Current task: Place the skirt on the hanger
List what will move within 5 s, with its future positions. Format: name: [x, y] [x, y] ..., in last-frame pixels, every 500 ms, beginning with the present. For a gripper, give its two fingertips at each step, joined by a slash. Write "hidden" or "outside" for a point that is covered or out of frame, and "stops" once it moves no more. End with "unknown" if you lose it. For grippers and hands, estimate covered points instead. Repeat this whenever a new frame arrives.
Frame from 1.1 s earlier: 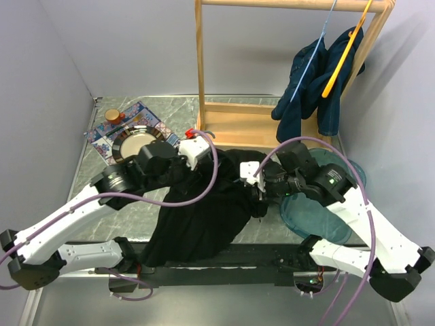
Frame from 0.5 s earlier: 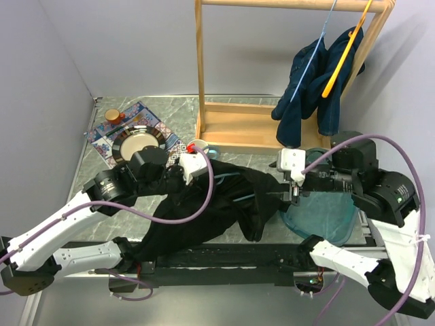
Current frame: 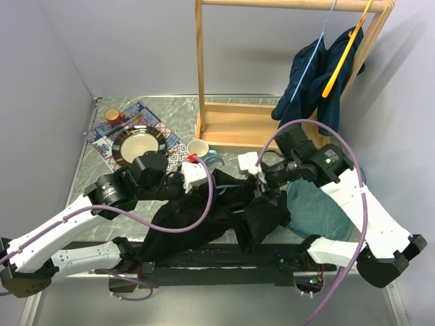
black skirt: [217, 215] [223, 218] [240, 206] [246, 199] [246, 192] [250, 185] [257, 189] [249, 196] [235, 196] [219, 170] [224, 116]
grey-blue plastic hanger: [226, 192] [232, 194] [246, 183] [251, 175] [253, 169] [259, 157] [258, 164] [248, 173] [232, 172] [219, 136] [228, 80]
robot's left gripper: [203, 195]/[204, 198] [204, 195]/[206, 203] [178, 176]/[196, 195] [171, 177]/[190, 195] [186, 189]/[186, 189] [181, 180]/[181, 180] [169, 155]/[186, 176] [207, 184]/[211, 201] [204, 189]/[205, 190] [189, 158]/[191, 159] [203, 106]/[205, 107]
robot's right gripper: [249, 206]/[244, 186] [240, 199]/[240, 197] [266, 184]/[267, 181] [270, 177]/[270, 175] [274, 171]/[274, 169] [281, 161]/[282, 158] [278, 165]/[279, 163] [268, 172]/[268, 170] [261, 176]/[262, 168] [281, 152]/[299, 135] [273, 180]/[282, 162]

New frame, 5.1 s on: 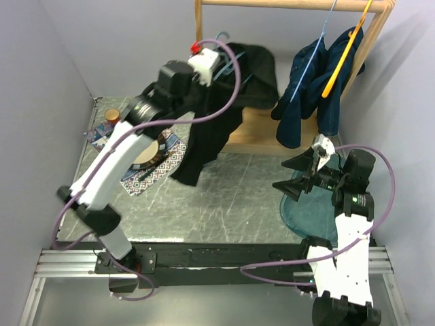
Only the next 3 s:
black skirt: [226, 104] [243, 81] [246, 63] [232, 68] [218, 79] [230, 73] [228, 79]
grey-blue plastic hanger: [230, 68] [238, 42] [233, 22] [229, 23] [227, 29] stops
robot's left gripper: [210, 98]/[212, 99] [231, 67]/[233, 68] [225, 51]/[227, 52] [226, 55]/[228, 55] [204, 51]/[226, 56] [165, 98]/[190, 106] [135, 161]/[157, 168]
robot's right gripper: [273, 182]/[281, 163] [272, 187]/[279, 167] [272, 189]/[279, 168] [272, 189]/[278, 168] [271, 189]/[279, 168] [281, 175]/[298, 160] [331, 149]/[365, 151]

